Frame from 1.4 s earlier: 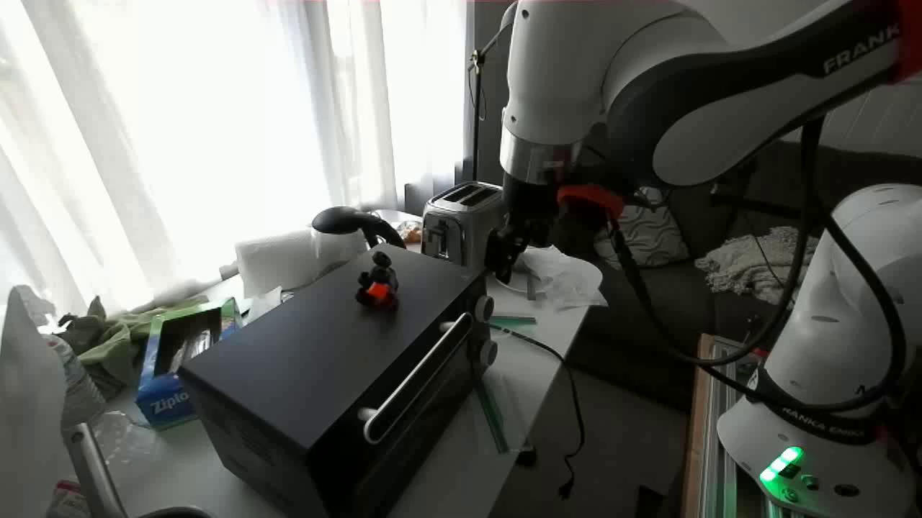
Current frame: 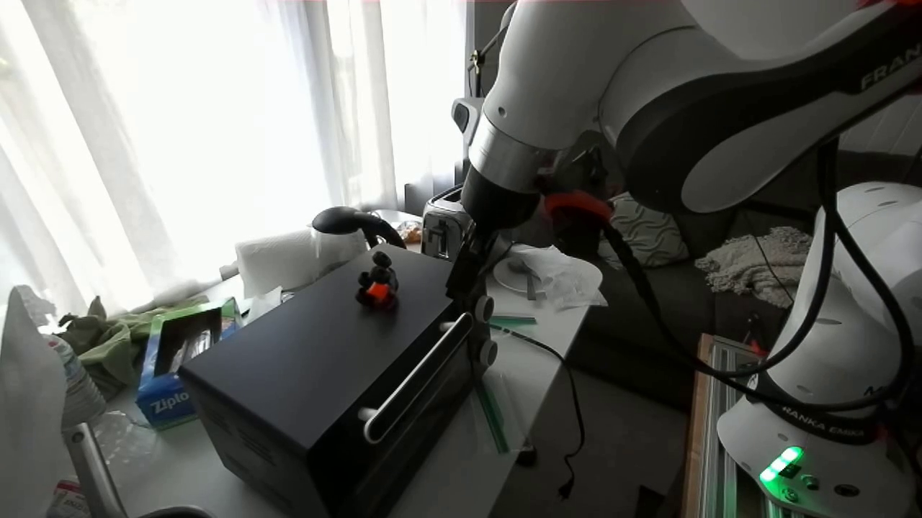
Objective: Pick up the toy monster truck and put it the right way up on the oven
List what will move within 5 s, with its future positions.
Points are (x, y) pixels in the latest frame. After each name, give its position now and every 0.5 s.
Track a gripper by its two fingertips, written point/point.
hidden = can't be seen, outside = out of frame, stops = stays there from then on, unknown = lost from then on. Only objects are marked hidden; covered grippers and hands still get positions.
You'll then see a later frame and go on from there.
toy monster truck: (377, 283) (377, 283) (377, 283) (377, 283) (376, 285) (375, 285) (372, 281) (378, 271) (395, 255) (407, 244) (407, 240)
gripper: (473, 250)/(453, 294) (453, 253)/(438, 298) (422, 265)/(417, 309) (401, 282)/(397, 323) (392, 271)/(386, 311) (388, 268)/(385, 309) (380, 267)/(377, 306) (373, 266)/(370, 297) (399, 242)/(401, 273) (406, 233)/(416, 269) (398, 215)/(418, 254)

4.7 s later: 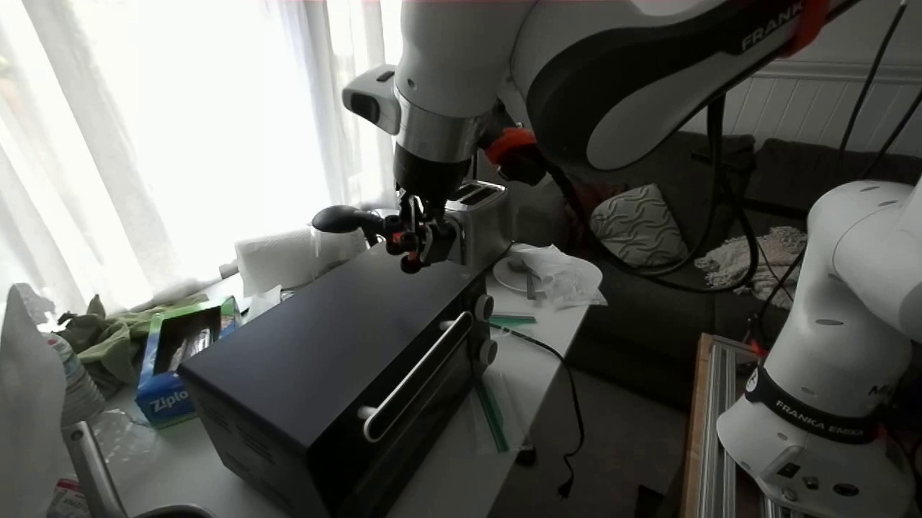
toy monster truck: (409, 242) (406, 239) hidden hidden hidden hidden hidden hidden (377, 268) stops
gripper: (406, 225)/(419, 263) (397, 218)/(418, 256) (387, 225)/(414, 258) (379, 230)/(411, 258) (378, 234)/(413, 257) (379, 244)/(415, 264) (377, 245)/(414, 265) (363, 233)/(412, 260) (363, 188)/(410, 222) (375, 175)/(410, 216) (383, 180)/(400, 223)

